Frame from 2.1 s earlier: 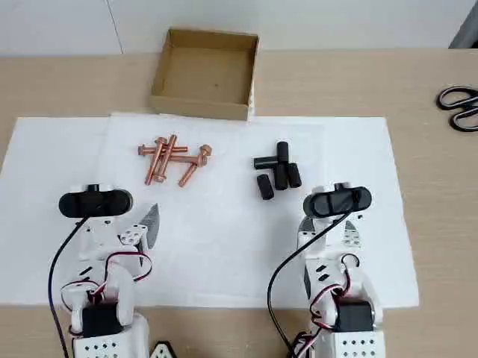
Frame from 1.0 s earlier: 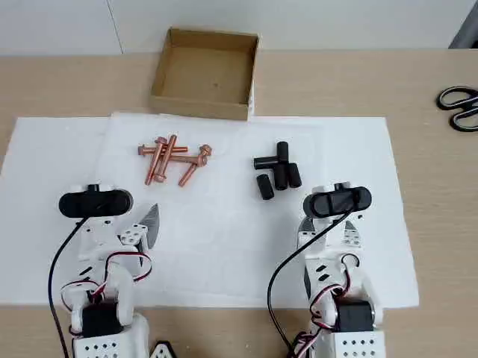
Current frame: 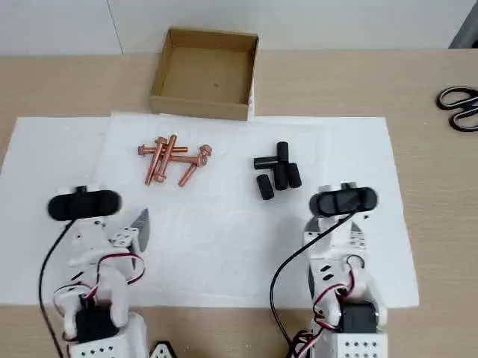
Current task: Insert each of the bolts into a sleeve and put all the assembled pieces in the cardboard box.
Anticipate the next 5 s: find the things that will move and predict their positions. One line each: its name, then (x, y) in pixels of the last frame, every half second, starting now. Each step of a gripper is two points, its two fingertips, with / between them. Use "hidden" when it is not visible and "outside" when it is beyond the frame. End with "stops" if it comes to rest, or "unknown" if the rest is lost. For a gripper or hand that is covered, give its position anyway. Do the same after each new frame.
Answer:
black sleeve: (265, 186) (265, 186) (265, 186) (265, 186) (265, 186) (265, 186) (261, 188) (262, 182) (263, 175) (264, 172) (264, 172)
left gripper: (96, 204)/(147, 208) (70, 192)/(125, 188) (71, 194)/(123, 182) (73, 195)/(123, 181) (73, 195)/(124, 182) (74, 196)/(125, 183) (74, 196)/(125, 183) (95, 189)/(139, 181) (116, 182)/(153, 180) (130, 167)/(163, 167) (135, 158)/(161, 159)
right gripper: (317, 209)/(349, 209) (346, 195)/(383, 194) (308, 166)/(341, 161) (265, 175)/(294, 167) (249, 186)/(278, 177) (249, 194)/(276, 184) (253, 189)/(269, 184) (254, 183)/(270, 178) (255, 177)/(271, 172) (255, 173)/(272, 168) (255, 173)/(272, 168)

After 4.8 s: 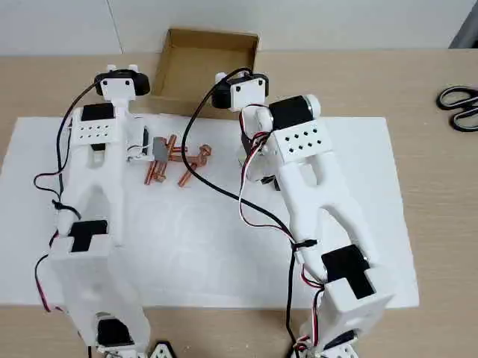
copper bolt: (155, 160) (147, 160) (147, 158) (148, 147) (142, 147) hidden hidden hidden hidden hidden hidden
left gripper: (133, 159)/(166, 159) (139, 157)/(154, 159) (143, 154)/(152, 156) (143, 142)/(153, 143) (138, 141)/(148, 143) (131, 197)/(142, 199) (130, 209)/(141, 212) (130, 218)/(143, 221) (124, 223)/(138, 227) (126, 218)/(142, 221) (129, 213)/(146, 216)

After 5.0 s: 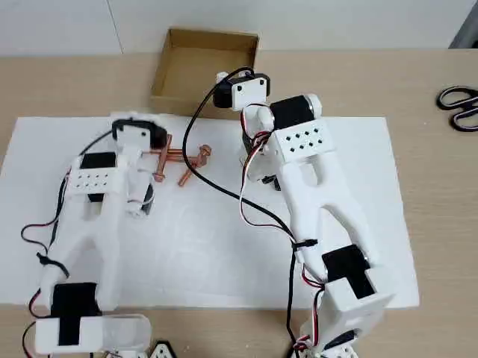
copper bolt: hidden hidden hidden (141, 245) (139, 237) (132, 216) (130, 194) (130, 166) (156, 149) (203, 153) (221, 159)
left gripper: (129, 213)/(146, 216) (131, 221)/(149, 225) (134, 229)/(152, 233) (136, 237)/(155, 242) (137, 229)/(148, 232) (130, 206)/(140, 209) (128, 180)/(139, 182) (125, 158)/(138, 155) (149, 142)/(164, 137) (194, 142)/(210, 138) (212, 146)/(228, 143)
right gripper: (256, 173)/(273, 168) (256, 173)/(273, 168) (256, 173)/(273, 168) (256, 173)/(273, 168) (256, 173)/(273, 168) (261, 170)/(278, 165) (280, 163)/(297, 155) (269, 180)/(287, 171) (254, 195)/(270, 185) (235, 209)/(250, 199) (227, 215)/(243, 204)

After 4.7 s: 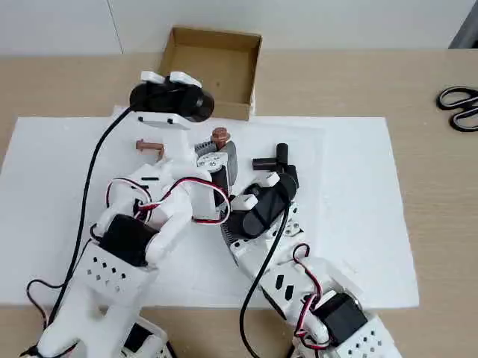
copper bolt: (222, 158) (221, 160) (220, 162) (219, 164) (219, 167) (219, 167) (220, 166) (219, 168) (219, 166) (220, 169) (223, 177)
left gripper: (214, 145)/(229, 142) (211, 146)/(228, 143) (209, 148)/(226, 145) (207, 150)/(224, 147) (206, 154)/(223, 151) (206, 153)/(224, 150) (208, 151)/(225, 148) (206, 154)/(223, 151) (206, 151)/(223, 148) (206, 155)/(223, 152) (213, 164)/(229, 161)

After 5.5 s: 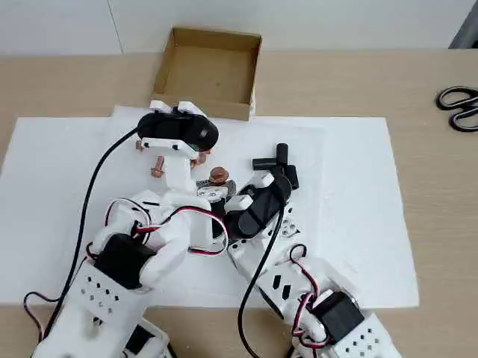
copper bolt: (226, 192) (226, 198) (231, 204) (233, 213) hidden hidden hidden hidden hidden (226, 81) (226, 81)
left gripper: (213, 183)/(231, 181) (212, 189)/(232, 189) (211, 193)/(238, 196) (192, 198)/(235, 201) (102, 188)/(159, 183) (93, 190)/(151, 183) (83, 192)/(142, 183) (75, 194)/(135, 183) stops
right gripper: (224, 216)/(240, 205) (224, 217)/(239, 206) (226, 215)/(242, 204) (227, 216)/(243, 204) (256, 201)/(273, 193) (243, 158)/(259, 151) (229, 116)/(245, 110) (218, 75)/(235, 69) (223, 55)/(251, 46) (261, 70)/(291, 64) (297, 85)/(330, 82)

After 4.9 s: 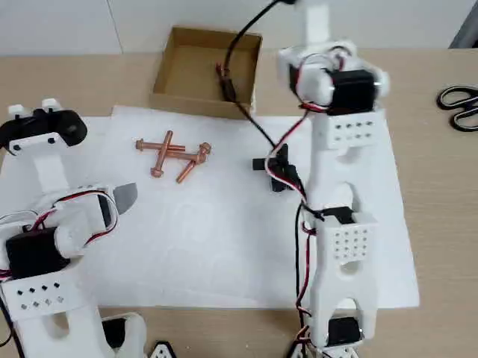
black sleeve: (292, 177) (292, 177) (292, 177) (292, 177) (292, 177) (295, 178) (306, 182) (314, 185) (313, 186) (314, 184) (316, 177)
black sleeve: (277, 180) (277, 180) (277, 180) (277, 180) (275, 180) (266, 181) stops
right gripper: (296, 81)/(329, 78) (302, 102)/(336, 101) (291, 141)/(322, 139) (285, 166)/(314, 164) (283, 176)/(307, 172) (284, 180)/(308, 176) (296, 182)/(317, 179) (306, 183)/(324, 182) (305, 185)/(322, 184) (305, 184)/(322, 183) (308, 177)/(324, 176)

